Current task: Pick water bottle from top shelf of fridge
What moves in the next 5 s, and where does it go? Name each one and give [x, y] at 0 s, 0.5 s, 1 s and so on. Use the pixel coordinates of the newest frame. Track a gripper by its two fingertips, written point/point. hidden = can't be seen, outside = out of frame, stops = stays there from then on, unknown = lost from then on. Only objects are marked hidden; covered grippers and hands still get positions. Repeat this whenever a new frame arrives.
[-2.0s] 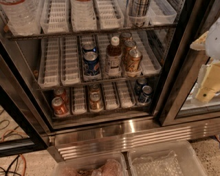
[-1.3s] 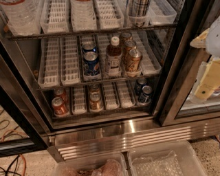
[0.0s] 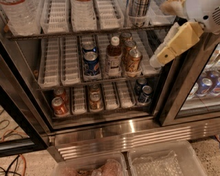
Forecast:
robot gripper with yellow fingers: [153, 62]/[161, 7] [151, 61]/[160, 4] [143, 60]/[154, 1] [124, 60]/[144, 3] [100, 52]/[130, 1] [94, 48]/[124, 1] [88, 45]/[119, 0] [80, 42]/[113, 0] [72, 38]/[108, 0] [65, 34]/[103, 0] [57, 30]/[98, 0]

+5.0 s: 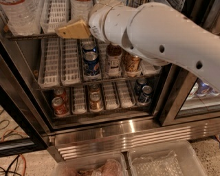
robot gripper with yellow fingers: [57, 30]/[98, 0] [53, 28]/[96, 0] [50, 23]/[96, 0] [51, 22]/[99, 0] [52, 25]/[101, 0] [51, 25]/[101, 0] [48, 23]/[97, 0] [46, 21]/[94, 0] [48, 23]/[92, 0] [51, 27]/[92, 0] [56, 25]/[90, 0]

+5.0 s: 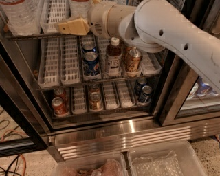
clear water bottle with red-edged label: [81, 12] [80, 12] [79, 12] [79, 12] [77, 9] [75, 7] [73, 5] [75, 10] [75, 13] [77, 15] [82, 18]
robot gripper with yellow fingers: [56, 25]/[90, 0] [63, 19]/[87, 2] [67, 17]/[85, 3] [67, 16]/[85, 2] [65, 11]/[83, 1] [61, 6]/[81, 0] [58, 3]/[79, 0] [60, 8]/[82, 0] [61, 13]/[84, 0] [64, 19]/[87, 1] [71, 24]/[92, 5]

